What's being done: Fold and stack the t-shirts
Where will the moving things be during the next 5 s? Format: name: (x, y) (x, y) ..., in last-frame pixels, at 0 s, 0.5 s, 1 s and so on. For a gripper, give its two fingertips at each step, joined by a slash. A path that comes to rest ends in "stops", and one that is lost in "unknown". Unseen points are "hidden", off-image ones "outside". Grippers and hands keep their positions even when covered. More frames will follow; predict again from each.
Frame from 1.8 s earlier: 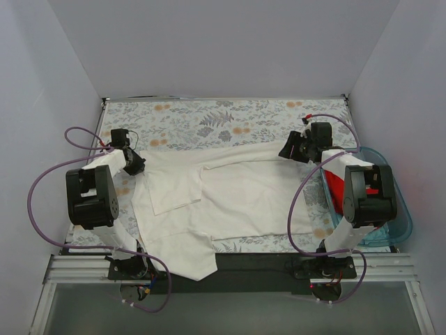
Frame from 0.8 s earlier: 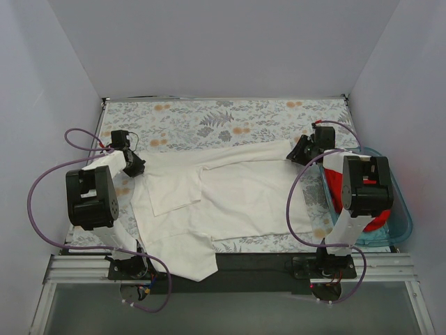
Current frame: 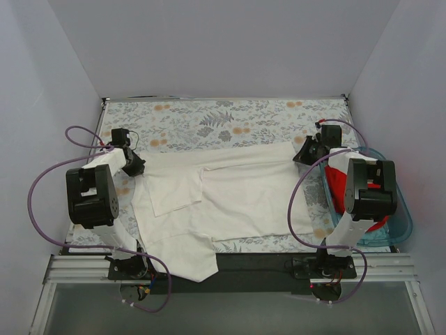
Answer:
white t-shirt with red print: (216, 202) (217, 202) (217, 202) (217, 202) (217, 202) (217, 202) (217, 202) (217, 202) (218, 194) (218, 180) (218, 170)
robot's left gripper: (141, 172)/(142, 171) (139, 173)/(147, 167) (186, 154)/(198, 154) (205, 168)/(216, 171) (203, 165)/(211, 169) (206, 168)/(207, 168) (207, 175)/(209, 176) (181, 151)/(187, 150) (154, 159)/(157, 156) (158, 131)/(162, 128) (150, 134)/(161, 125)
robot's right gripper: (295, 159)/(295, 159) (297, 158)/(297, 158) (296, 157)/(298, 158) (296, 156)/(299, 157) (294, 155)/(300, 158) (294, 155)/(299, 157) (293, 158)/(298, 160) (288, 149)/(294, 151) (282, 146)/(287, 149) (278, 121)/(286, 126) (286, 124)/(298, 129)

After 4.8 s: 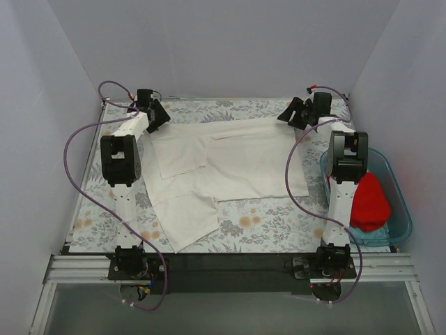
robot's left gripper: (157, 128)/(167, 121) (140, 153)/(152, 143) (146, 194)/(153, 189) (147, 204)/(156, 199) (152, 203)/(153, 202) (148, 201)/(149, 200) (148, 201)/(149, 201) (148, 201)/(149, 201) (146, 202)/(148, 202) (147, 186)/(148, 185) (149, 170)/(151, 169)
robot's right gripper: (279, 118)/(289, 123) (287, 143)/(302, 145) (274, 193)/(290, 192) (276, 191)/(292, 190) (282, 191)/(300, 190) (293, 191)/(310, 194) (301, 194)/(312, 196) (304, 196)/(308, 197) (311, 199)/(311, 199) (312, 180)/(312, 180) (308, 168)/(308, 168)

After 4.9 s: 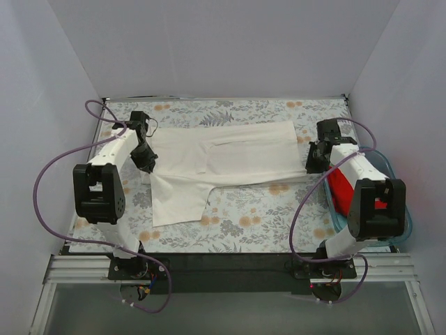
white t-shirt with red print: (217, 163) (217, 158) (217, 156) (217, 156) (217, 156) (217, 156) (218, 155) (221, 152) stops
robot's left gripper: (149, 173)/(150, 172) (148, 164)/(150, 163) (148, 161)/(149, 161) (147, 163)/(153, 159) (154, 179)/(171, 171) (166, 201)/(179, 197) (170, 197)/(172, 197) (181, 136)/(182, 136) (191, 121)/(193, 121) (178, 126)/(194, 125) (138, 176)/(151, 165)
robot's right gripper: (309, 172)/(309, 172) (307, 161)/(307, 161) (304, 156)/(304, 156) (297, 157)/(306, 159) (289, 157)/(308, 159) (282, 180)/(300, 180) (279, 181)/(297, 182) (277, 182)/(295, 183) (274, 180)/(291, 181) (275, 170)/(292, 171) (286, 162)/(294, 165)

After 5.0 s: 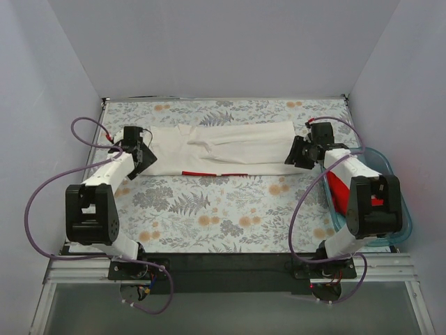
white t-shirt with red print: (223, 150) (223, 150) (218, 169) (217, 174) stops
robot's left gripper: (137, 173)/(150, 163) (145, 175)/(150, 171) (136, 200)/(137, 198) (125, 187)/(135, 175) (170, 188)/(182, 181) (170, 193)/(181, 186) (169, 194)/(180, 187) (157, 165)/(167, 157) (165, 158)/(170, 154) (167, 159)/(170, 157) (165, 156)/(166, 155)
robot's right gripper: (286, 162)/(295, 165) (288, 167)/(290, 168) (292, 188)/(294, 190) (273, 184)/(280, 183) (232, 193)/(236, 191) (226, 184)/(230, 182) (232, 159)/(240, 156) (223, 166)/(231, 162) (205, 172)/(212, 166) (184, 168)/(190, 162) (178, 171)/(184, 164)

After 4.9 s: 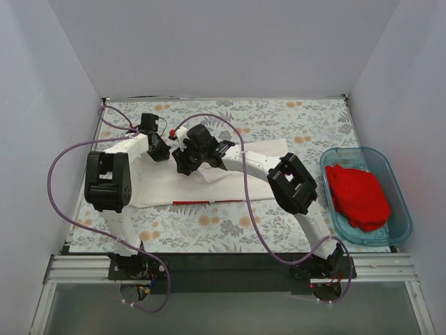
robot's left gripper: (167, 158)/(168, 157) (164, 154)/(165, 153) (165, 156)/(166, 155) (162, 150)/(163, 150) (154, 153)/(155, 152) (154, 167)/(156, 166) (151, 164)/(152, 163) (152, 177)/(153, 177) (152, 174)/(155, 172) (155, 164)/(160, 160) (168, 169)/(170, 168)
robot's right gripper: (178, 171)/(184, 164) (179, 169)/(184, 162) (179, 172)/(181, 167) (182, 166)/(182, 166) (188, 173)/(188, 173) (188, 177)/(188, 177) (189, 175)/(189, 175) (191, 180)/(191, 180) (193, 183)/(196, 177) (192, 165)/(196, 160) (196, 177)/(199, 175)

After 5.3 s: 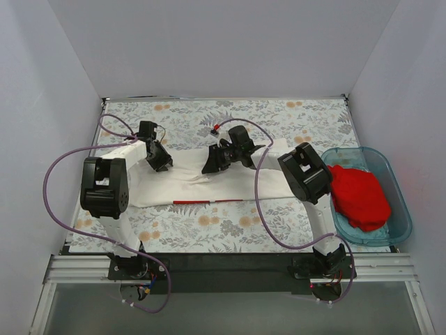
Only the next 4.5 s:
robot's left gripper: (166, 169)/(171, 165) (159, 164)/(170, 156) (165, 188)/(177, 181) (166, 189)/(178, 182) (165, 189)/(177, 182) (158, 185)/(170, 178) (159, 173)/(165, 168) (154, 167)/(161, 161) (154, 164)/(166, 157) (160, 190)/(171, 184)
robot's right gripper: (202, 172)/(205, 170) (205, 167)/(209, 165) (205, 171)/(207, 170) (203, 168)/(203, 168) (200, 160)/(200, 160) (203, 160)/(205, 159) (196, 161)/(198, 160) (202, 171)/(206, 169) (236, 168)/(243, 163) (251, 196)/(258, 190)

